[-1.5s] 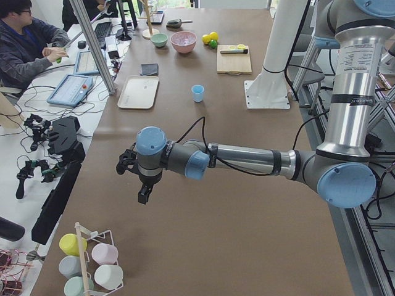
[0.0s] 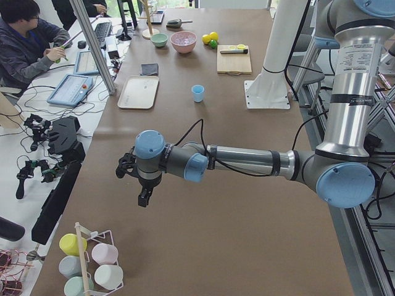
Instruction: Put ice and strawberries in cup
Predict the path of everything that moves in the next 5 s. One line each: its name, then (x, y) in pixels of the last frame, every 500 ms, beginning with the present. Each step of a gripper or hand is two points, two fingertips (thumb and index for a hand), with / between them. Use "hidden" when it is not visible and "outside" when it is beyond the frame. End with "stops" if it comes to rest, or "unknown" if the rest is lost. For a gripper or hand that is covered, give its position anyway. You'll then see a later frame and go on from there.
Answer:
hand on the left: (62, 50)/(66, 55) (63, 49)/(66, 55) (63, 49)/(66, 54) (60, 47)/(63, 52) (57, 46)/(60, 50) stops
robot's right gripper: (192, 9)/(194, 3) (192, 8)/(193, 3) (192, 8)/(193, 3) (192, 8)/(193, 3) (192, 8)/(193, 3) (187, 12)/(187, 7) (183, 24)/(183, 18) (183, 33)/(183, 26) (185, 39)/(184, 32) (185, 43)/(185, 35) (187, 45)/(186, 37)

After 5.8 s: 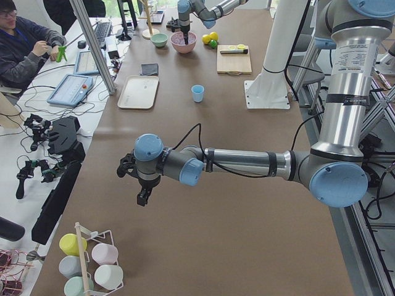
clear ice cube: hidden hidden hidden (182, 38) (181, 44) (182, 52) (186, 65) (190, 78) (194, 87) hidden hidden
hand on the left: (46, 44)/(49, 47) (44, 43)/(46, 46) (41, 41)/(44, 45) (39, 40)/(41, 44) (47, 42)/(50, 46) (54, 44)/(57, 47) stops
hand on the right: (53, 52)/(54, 59) (50, 46)/(52, 52) (48, 40)/(50, 46) (45, 35)/(48, 40) (49, 45)/(51, 50) (52, 52)/(54, 58) stops
robot's right gripper: (188, 47)/(187, 40) (188, 47)/(188, 42) (187, 46)/(186, 42) (182, 37)/(182, 34) (178, 37)/(178, 34) (186, 62)/(187, 59) (196, 83)/(197, 81) (194, 88)/(195, 85) (195, 89)/(196, 84) (195, 84)/(197, 78) (181, 59)/(182, 51)

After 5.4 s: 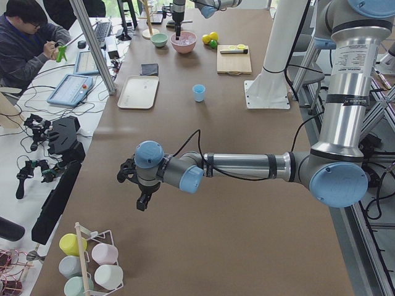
robot's right gripper: (179, 41)/(178, 33) (183, 34)/(181, 27) (185, 31)/(183, 24) (186, 34)/(184, 30) (185, 41)/(183, 36) (187, 43)/(184, 38) (189, 45)/(186, 40) (190, 45)/(188, 41) (191, 47)/(188, 43) (190, 46)/(189, 44) (187, 41)/(185, 39)

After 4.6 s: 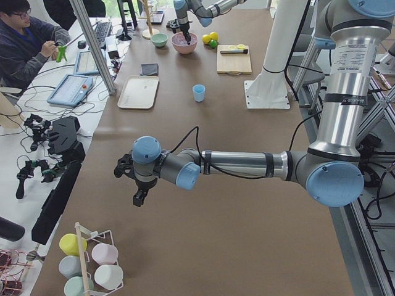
clear ice cube: hidden hidden (185, 41) (188, 50) (195, 69) (199, 82) hidden hidden hidden hidden hidden
hand on the left: (52, 43)/(56, 46) (57, 46)/(61, 49) (61, 50)/(66, 53) stops
hand on the right: (52, 52)/(54, 58) (54, 50)/(57, 54) (55, 47)/(60, 50) stops
robot's left gripper: (141, 203)/(151, 184) (141, 203)/(151, 184) (141, 203)/(151, 184) (141, 204)/(152, 185) (141, 205)/(152, 186) (140, 205)/(151, 186) (140, 205)/(151, 186) (140, 203)/(151, 184) (135, 183)/(148, 167) (145, 159)/(154, 143) (159, 161)/(167, 146)
robot's right gripper: (190, 46)/(189, 44) (186, 40)/(184, 38) (183, 33)/(182, 31) (197, 65)/(197, 63) (200, 81)/(201, 79) (200, 85)/(201, 82) (198, 91)/(200, 86) (195, 85)/(198, 79) (192, 59)/(195, 55) (186, 43)/(187, 38) (184, 41)/(185, 36)

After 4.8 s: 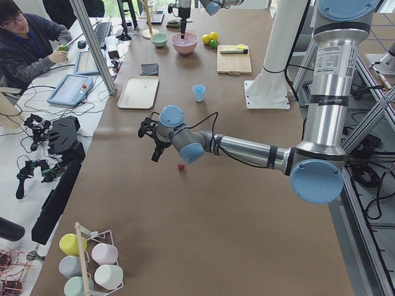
red strawberry: (181, 167) (181, 167) (181, 167) (181, 167) (181, 167) (178, 157) (170, 123) (162, 91) hidden hidden hidden
robot's left gripper: (156, 159)/(164, 144) (163, 165)/(171, 151) (172, 167)/(180, 153) (175, 170)/(182, 157) (176, 172)/(182, 161) (178, 168)/(181, 163) (159, 146)/(162, 140) (162, 92)/(164, 87) (189, 82)/(190, 77) (193, 88)/(193, 83) (194, 89)/(195, 85)

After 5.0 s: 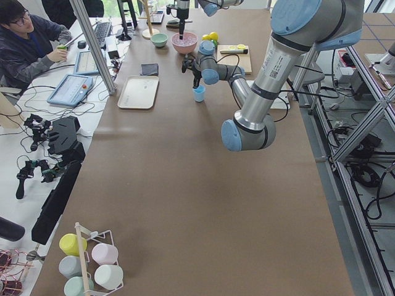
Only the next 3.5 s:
robot's left gripper: (194, 89)/(195, 85) (196, 90)/(197, 80) (180, 94)/(184, 83) (152, 117)/(157, 106) (133, 174)/(144, 158) (142, 208)/(152, 187) (151, 218)/(159, 195) (155, 217)/(163, 195)
robot's right gripper: (182, 41)/(183, 36) (182, 41)/(183, 36) (182, 41)/(183, 35) (181, 37)/(182, 31) (184, 22)/(184, 16) (191, 8)/(192, 3) stops

